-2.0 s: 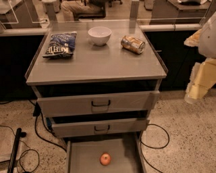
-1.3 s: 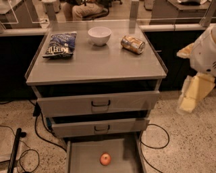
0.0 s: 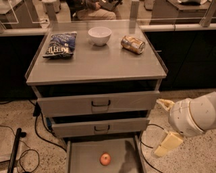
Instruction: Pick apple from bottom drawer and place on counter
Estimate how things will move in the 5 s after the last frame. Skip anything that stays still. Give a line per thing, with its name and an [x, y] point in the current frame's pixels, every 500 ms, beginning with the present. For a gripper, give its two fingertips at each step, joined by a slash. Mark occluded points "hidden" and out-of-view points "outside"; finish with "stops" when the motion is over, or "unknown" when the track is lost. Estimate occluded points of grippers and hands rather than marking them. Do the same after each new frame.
gripper with yellow fingers: [157, 101]/[154, 155] [150, 114]/[146, 164] [144, 126]/[139, 172] [140, 132]/[136, 172] [135, 133]/[131, 172] [134, 133]/[130, 171] [134, 132]/[130, 170] [131, 135]/[127, 169] [128, 138]/[124, 170] [123, 139]/[121, 172] [121, 140]/[119, 172]

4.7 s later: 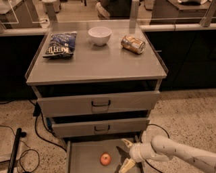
gripper with yellow fingers: [122, 139]/[120, 172] [120, 141]/[118, 172] [119, 143]/[116, 172] [115, 146]/[113, 172] [110, 147]/[109, 172] [110, 147]/[109, 172] [110, 148]/[108, 172] [109, 149]/[105, 172] [107, 154]/[103, 168] stops

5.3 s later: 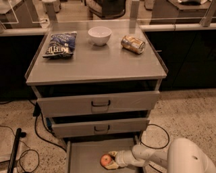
red apple: [106, 160] [110, 159] [113, 156] [115, 152] [117, 146] [119, 141] [121, 139] [121, 136] [122, 126] [124, 113] [126, 96]
gripper with yellow fingers: [109, 153]/[105, 167] [112, 151]/[109, 166] [115, 147]/[112, 163] [116, 144]/[114, 160] [118, 137]/[116, 154] [120, 131]/[118, 149] [123, 129]/[120, 147] [122, 126]/[120, 146] [123, 115]/[121, 137] [125, 101]/[123, 125] [127, 82]/[125, 108]

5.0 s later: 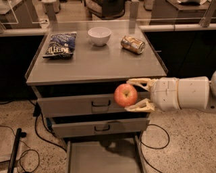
red apple: [126, 96] [123, 82] [117, 71] [109, 60] [105, 55] [102, 53] [100, 52] [101, 54] [102, 54] stops
gripper with yellow fingers: [127, 82]/[125, 108] [124, 69]/[122, 94] [119, 59]/[115, 82] [113, 50]/[107, 69] [109, 46]/[102, 63] [105, 44]/[99, 61] [104, 43]/[98, 59] [105, 45]/[98, 60] [105, 46]/[99, 61] [106, 47]/[99, 61] [106, 48]/[100, 64]

